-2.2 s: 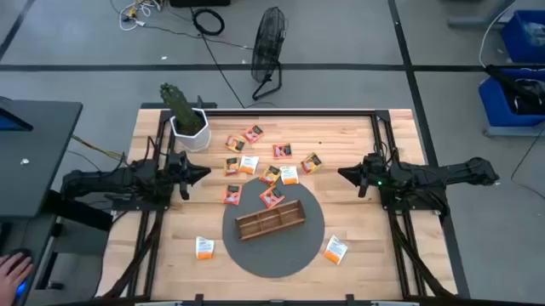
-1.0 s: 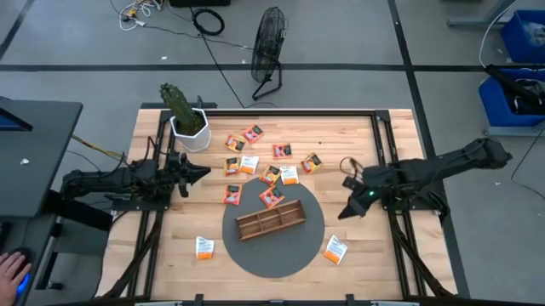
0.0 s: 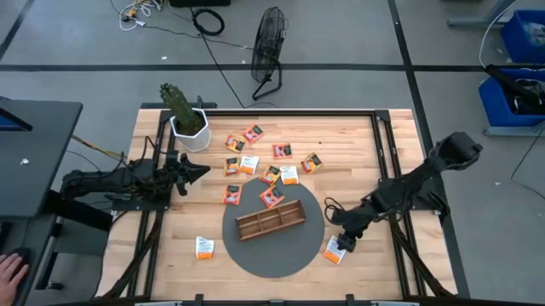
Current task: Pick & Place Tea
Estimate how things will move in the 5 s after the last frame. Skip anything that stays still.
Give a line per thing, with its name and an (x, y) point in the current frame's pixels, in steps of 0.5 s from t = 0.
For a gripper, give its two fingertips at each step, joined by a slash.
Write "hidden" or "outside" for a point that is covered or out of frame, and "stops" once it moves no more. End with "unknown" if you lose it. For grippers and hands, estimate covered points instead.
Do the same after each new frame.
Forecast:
robot's right gripper: (338, 250)/(342, 243) (338, 247)/(340, 243) (339, 239)/(339, 239) (331, 223)/(331, 223) (304, 192)/(304, 192) (291, 194)/(291, 194) (291, 201)/(291, 201) (291, 202)/(291, 202) (289, 202)/(289, 202) (290, 201)/(290, 197) (280, 189)/(282, 179)

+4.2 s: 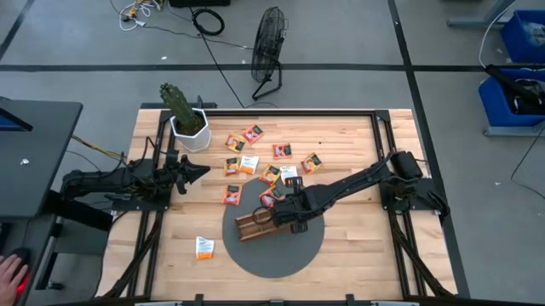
robot's right gripper: (289, 203)/(289, 202) (288, 198)/(288, 191) (280, 181)/(281, 173) (287, 167)/(287, 159) (292, 171)/(291, 164) (291, 171)/(290, 164) (293, 173)/(292, 169) (295, 160)/(295, 160) (292, 161)/(292, 161) (293, 177)/(293, 177) (293, 196)/(293, 196)

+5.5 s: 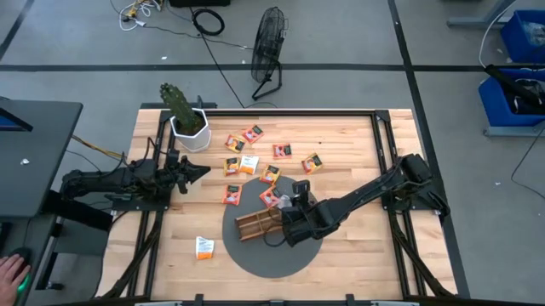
robot's left gripper: (211, 168)/(211, 169) (211, 168)/(211, 169) (211, 168)/(211, 169) (211, 168)/(211, 169) (210, 167)/(210, 167) (210, 167)/(210, 167) (210, 167)/(210, 167) (210, 166)/(210, 167) (217, 174)/(217, 175) (237, 169)/(237, 171) (250, 156)/(252, 162)
robot's right gripper: (291, 199)/(291, 199) (291, 202)/(291, 201) (290, 204)/(290, 202) (291, 204)/(290, 197) (288, 193)/(289, 187) (266, 180)/(266, 180) (254, 159)/(254, 158) (252, 159)/(252, 159) (256, 163)/(256, 163) (260, 169)/(260, 169) (263, 175)/(263, 175)

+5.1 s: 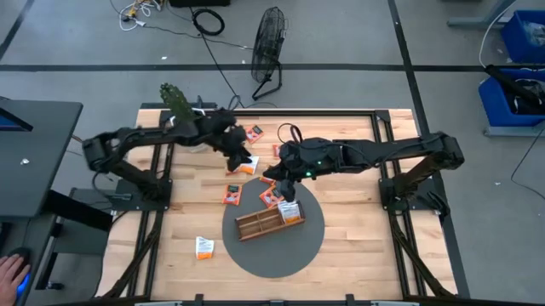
white and orange tea packet: (249, 165) (249, 165) (249, 165) (250, 164) (253, 159) (262, 152) (274, 146) (278, 149) (281, 155) (284, 159) (290, 164)
robot's left gripper: (251, 157)/(252, 163) (254, 152)/(255, 159) (249, 153)/(250, 160) (248, 159)/(248, 165) (251, 158)/(251, 158) (264, 138)/(264, 138) (273, 132)/(273, 132) (281, 149)/(281, 149) (281, 150)/(281, 150) (281, 150)/(281, 153) (271, 155)/(271, 159)
robot's right gripper: (263, 175)/(263, 175) (267, 175)/(267, 175) (268, 173)/(268, 173) (268, 172)/(268, 172) (270, 170)/(270, 170) (287, 157)/(287, 157) (295, 144)/(297, 142) (287, 150)/(294, 145) (285, 157)/(290, 154) (288, 155)/(288, 155) (299, 163)/(299, 163)

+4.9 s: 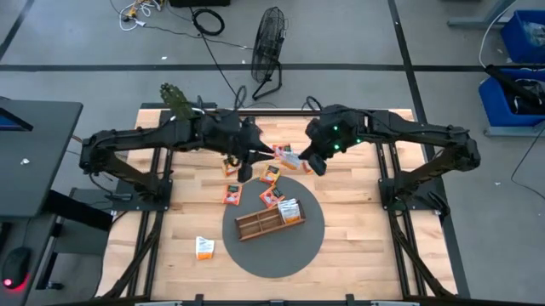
white and orange tea packet: (290, 160) (290, 179) (289, 195) (289, 205) hidden (290, 212) stops
robot's left gripper: (274, 153)/(273, 158) (257, 163)/(256, 167) (240, 178)/(239, 181) (237, 182)/(236, 185) (237, 182)/(236, 185) (238, 180)/(237, 183) (237, 187)/(236, 190) (221, 216)/(220, 218) (225, 212)/(224, 215) (231, 199)/(230, 201) (210, 224)/(210, 226)
robot's right gripper: (298, 159)/(298, 159) (299, 179)/(299, 179) (297, 203)/(297, 203) (295, 214)/(295, 214) (293, 214)/(293, 214) (296, 214)/(295, 212) (291, 213)/(289, 205) (277, 209)/(277, 209) (278, 195)/(278, 195) (278, 191)/(278, 191) (279, 188)/(279, 188)

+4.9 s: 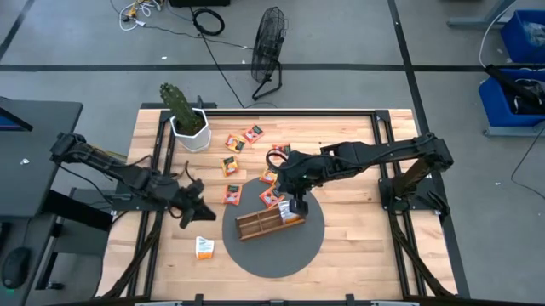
white and orange tea packet: (204, 248) (204, 248) (204, 248) (204, 248) (205, 247) (206, 239) (210, 227) (223, 206) (240, 193) (250, 193) (252, 192)
robot's left gripper: (215, 218)/(215, 220) (199, 232)/(198, 237) (200, 234)/(197, 243) (202, 236)/(198, 245) (202, 236)/(200, 240) (200, 235)/(200, 235) (204, 219)/(204, 219) (218, 196)/(218, 196) (235, 182)/(235, 182) (243, 182)/(243, 182) (245, 182)/(245, 182)
robot's right gripper: (279, 190)/(279, 190) (278, 185)/(278, 185) (278, 184)/(278, 184) (279, 184)/(279, 184) (280, 184)/(280, 184) (280, 184)/(280, 184) (267, 182)/(267, 182) (257, 182)/(258, 179) (250, 184)/(255, 174) (249, 190)/(253, 182) (250, 190)/(252, 185)

